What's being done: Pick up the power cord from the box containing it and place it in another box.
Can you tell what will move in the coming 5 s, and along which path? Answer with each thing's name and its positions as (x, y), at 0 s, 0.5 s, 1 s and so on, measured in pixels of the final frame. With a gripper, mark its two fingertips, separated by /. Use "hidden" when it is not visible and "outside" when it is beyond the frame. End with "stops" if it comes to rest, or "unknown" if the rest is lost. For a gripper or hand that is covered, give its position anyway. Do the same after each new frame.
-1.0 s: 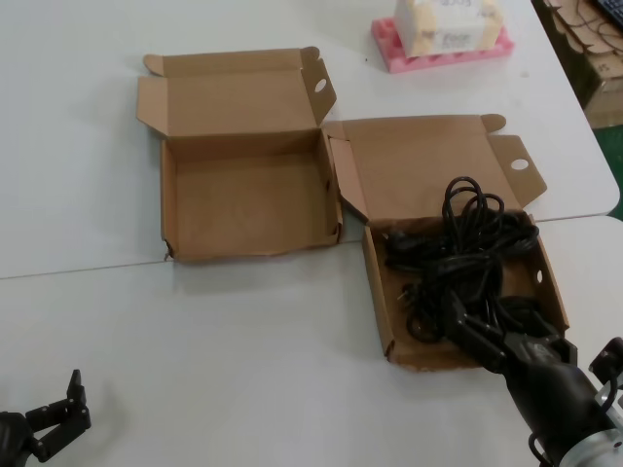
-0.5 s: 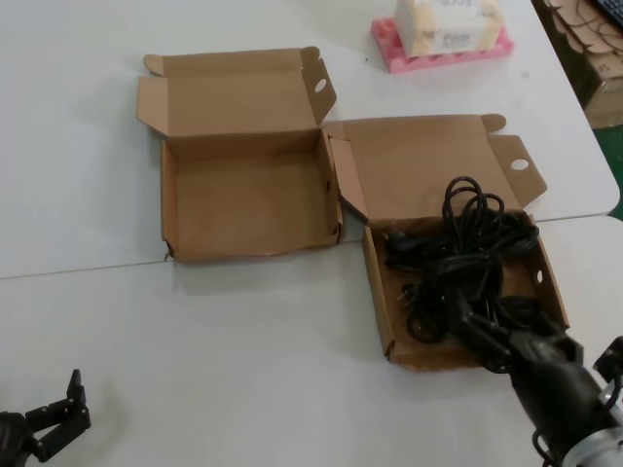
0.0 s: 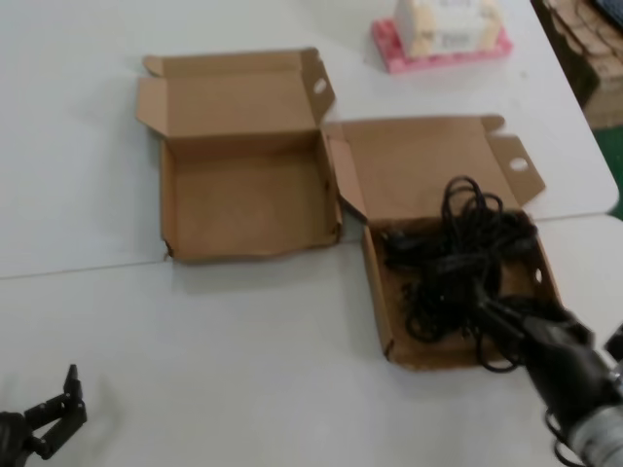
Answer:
bundled black power cord: (477, 256) (479, 252) (484, 249) (488, 248) (493, 247) (493, 234) (503, 143) (412, 93) (295, 118) (247, 150) (251, 143)
robot's left gripper: (0, 352)/(104, 350) (16, 346)/(94, 344) (39, 339)/(76, 338) (52, 337)/(65, 337) stops
robot's right gripper: (471, 284)/(548, 301) (418, 303)/(500, 272) (428, 267)/(502, 209) (440, 260)/(499, 214) (438, 252)/(473, 224) (454, 226)/(467, 215) (514, 86)/(523, 81) (418, 44)/(426, 43) (310, 85)/(317, 87) (268, 115)/(275, 116) (264, 110)/(280, 107)

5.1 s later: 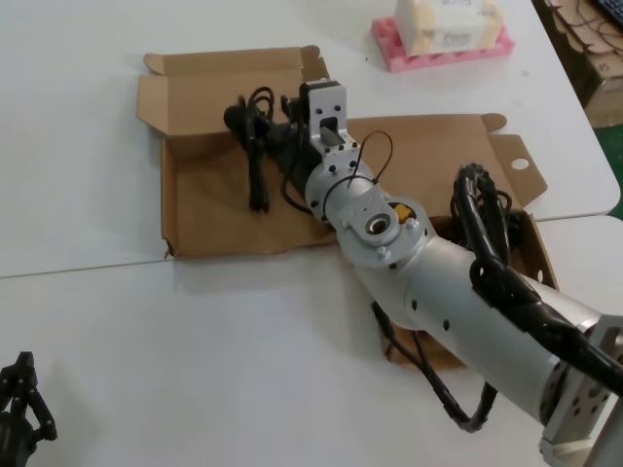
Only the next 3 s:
robot's left gripper: (54, 337)/(63, 337) (54, 337)/(63, 337) (53, 337)/(64, 337) (45, 338)/(71, 338) (24, 343)/(88, 342) (6, 350)/(101, 348) outside/(107, 352)
robot's right gripper: (264, 106)/(284, 101) (302, 57)/(353, 45) (359, 2)/outside (352, 74)/(443, 71) (363, 142)/(449, 146) (388, 199)/(470, 209) (423, 251)/(504, 265)

